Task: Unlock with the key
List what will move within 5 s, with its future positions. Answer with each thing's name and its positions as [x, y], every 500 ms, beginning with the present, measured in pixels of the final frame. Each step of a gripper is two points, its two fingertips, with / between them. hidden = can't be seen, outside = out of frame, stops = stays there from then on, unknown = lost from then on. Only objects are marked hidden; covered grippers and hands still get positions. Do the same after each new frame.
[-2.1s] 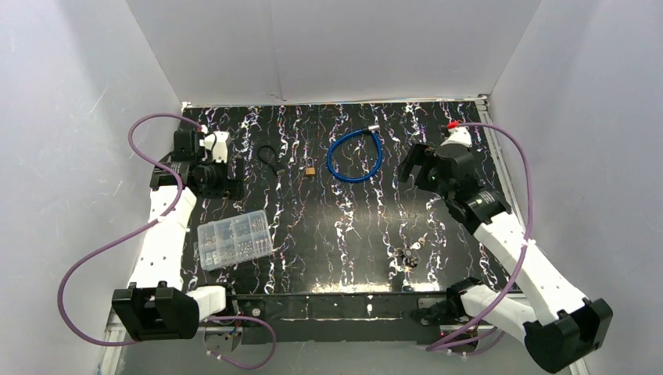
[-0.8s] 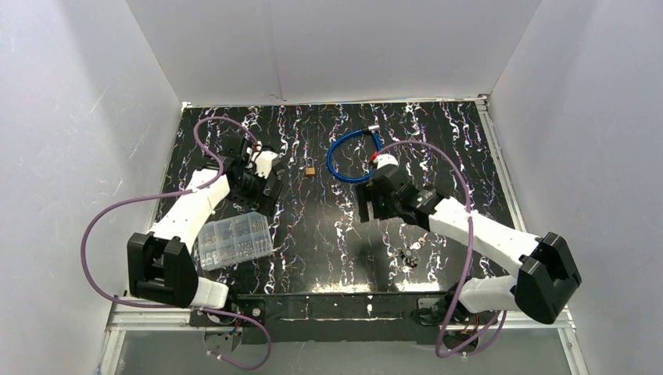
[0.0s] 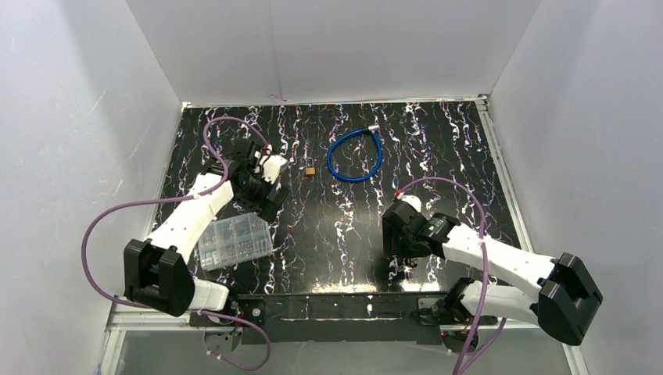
bunch of keys with black heads: [408, 259] [408, 259] [408, 259] [408, 259] [408, 259] [401, 254] [377, 245] [359, 239] [356, 237] [356, 237] hidden
left gripper: [270, 220]/[286, 195] [270, 221]/[286, 195] [270, 222]/[286, 195] [270, 224]/[286, 197] [269, 225]/[285, 198] [270, 226]/[286, 198] [271, 227]/[290, 200] [271, 228]/[292, 201] [271, 230]/[293, 201] [271, 232]/[293, 203] [280, 233]/[293, 205]
right gripper: [392, 259]/[404, 257] [393, 259]/[405, 257] [393, 259]/[405, 257] [395, 258]/[404, 256] [397, 256]/[403, 255] [394, 251]/[398, 250] [378, 243]/[382, 242] [366, 239]/[369, 237] [361, 241]/[364, 237] [357, 241]/[360, 237] [350, 234]/[352, 231]

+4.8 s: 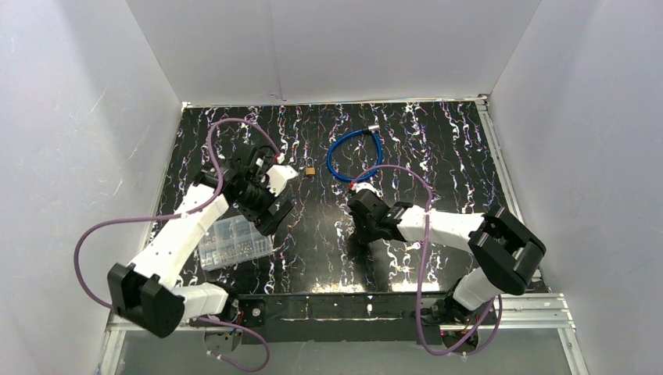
bunch of keys with black heads: hidden [333, 211] [325, 219] [313, 225] [308, 223] [306, 220] [307, 218] [313, 219] [314, 226] [281, 232] [289, 230]
left gripper: [269, 234]/[292, 206] [301, 230]/[295, 202] [306, 236]/[301, 196] [305, 249]/[308, 207] [304, 258]/[310, 216] [305, 256]/[307, 223] [307, 250]/[310, 233] [308, 242]/[311, 235] [304, 233]/[305, 230] [292, 219]/[294, 214] [290, 210]/[292, 206]
right gripper: [356, 239]/[359, 237] [336, 223]/[338, 219] [329, 231]/[329, 226] [318, 238]/[318, 234] [313, 235]/[313, 230] [310, 232]/[310, 228] [311, 230]/[311, 226] [317, 231]/[317, 227] [327, 239]/[326, 235] [330, 241]/[331, 237] [310, 224]/[310, 220]

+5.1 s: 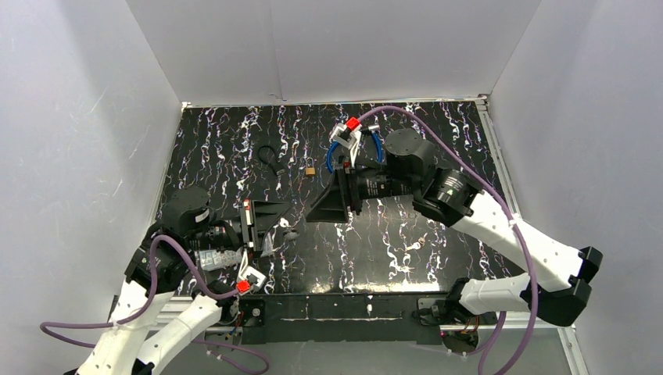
bunch of keys with black heads: [291, 230] [292, 212] [288, 211] [288, 210] [287, 209] [291, 208] [314, 219] [320, 235] [323, 233] [318, 225] [318, 225]
left gripper: [289, 208]/[291, 204] [293, 191]/[293, 186] [288, 183]/[288, 179] [289, 181]/[289, 177] [288, 179]/[288, 175] [288, 180]/[288, 174] [272, 215]/[278, 189] [293, 231]/[291, 192] [306, 230]/[306, 199] [309, 223]/[310, 203] [309, 216]/[309, 204]
right gripper: [306, 221]/[306, 216] [287, 204]/[287, 200] [289, 199]/[289, 196] [286, 193]/[286, 190] [287, 193]/[287, 190] [288, 196]/[288, 193] [309, 209]/[309, 206] [314, 227]/[314, 224] [316, 227]/[316, 223] [310, 219]/[310, 216] [310, 218]/[310, 215]

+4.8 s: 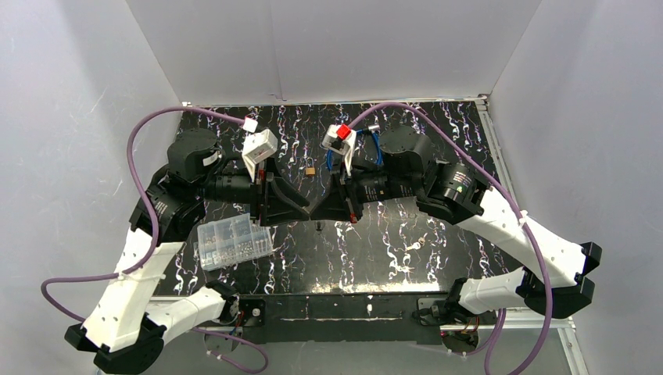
bunch of keys with black heads: [318, 224] [318, 226] [317, 224] [312, 223] [314, 225] [313, 224] [313, 226] [313, 228] [332, 242] [351, 250] [358, 242]
left gripper: [309, 218]/[310, 205] [309, 214]/[309, 202] [308, 210]/[308, 202] [307, 209]/[307, 206] [306, 210]/[306, 207] [306, 210]/[306, 207] [306, 213]/[304, 198] [307, 216]/[302, 189] [309, 211]/[300, 178] [312, 199]/[302, 167] [311, 182]/[311, 163]
right gripper: [310, 219]/[310, 215] [310, 217]/[310, 214] [310, 216]/[310, 213] [311, 220]/[313, 212] [316, 218]/[319, 203] [309, 214]/[311, 202] [309, 215]/[310, 207] [309, 216]/[309, 212] [330, 232]/[330, 229] [349, 241]/[349, 237] [356, 233]/[356, 229]

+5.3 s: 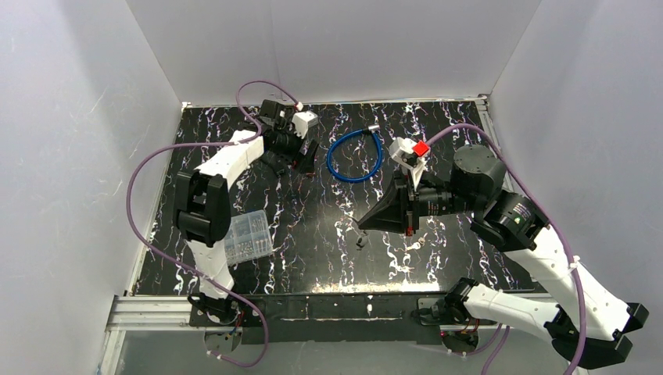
bunch of keys with black heads: [359, 236] [362, 231] [364, 226] [365, 226] [364, 227] [365, 227] [366, 227] [367, 227] [368, 226] stops
small brass padlock: [310, 170] [309, 170] [309, 171] [308, 177] [304, 207] [301, 224] [301, 225] [301, 226] hidden hidden hidden
left gripper: [306, 173]/[315, 165] [305, 172]/[314, 167] [305, 170]/[313, 169] [304, 176]/[312, 176] [299, 207]/[310, 207] [300, 215]/[312, 214] [300, 213]/[311, 209] [294, 225]/[305, 217] [295, 226]/[305, 220] stops
right gripper: [358, 228]/[358, 224] [361, 222]/[361, 219] [363, 217]/[363, 213] [366, 214]/[366, 211] [365, 216]/[365, 213] [364, 216]/[364, 213] [364, 216]/[364, 213] [366, 216]/[366, 213] stops

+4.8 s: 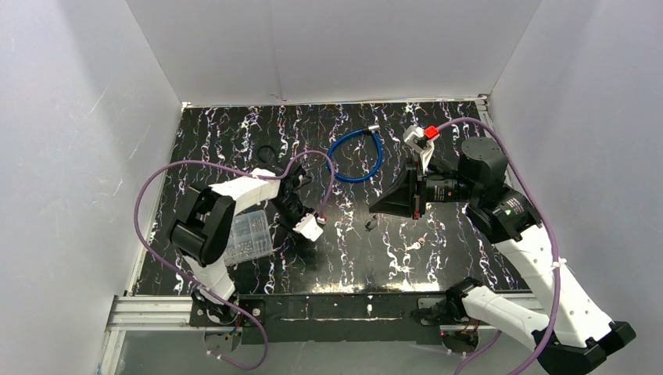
bunch of keys with black heads: [370, 222] [370, 223] [367, 222] [353, 227] [343, 224] [336, 217] [331, 205] [326, 195] [331, 180] [335, 155] hidden
small brass padlock: hidden hidden [312, 191] [310, 184] [311, 180] [313, 174] [309, 158] [304, 147] [293, 150] [284, 166] [301, 199]
left gripper: [297, 229]/[306, 223] [300, 225]/[307, 219] [313, 193]/[314, 187] [312, 186]/[312, 179] [313, 183]/[313, 177] [316, 179]/[314, 173] [315, 164]/[312, 158] [310, 153]/[307, 147] [298, 156]/[296, 149] [289, 171]/[287, 164] [302, 204]/[304, 198]
right gripper: [369, 212]/[369, 209] [369, 212]/[369, 209] [365, 213]/[365, 209] [353, 215]/[353, 211] [342, 212]/[342, 208] [333, 207]/[333, 203] [328, 193]/[328, 190] [324, 175]/[324, 171] [332, 166]/[332, 162] [339, 161]/[339, 157] [345, 197]/[346, 193]

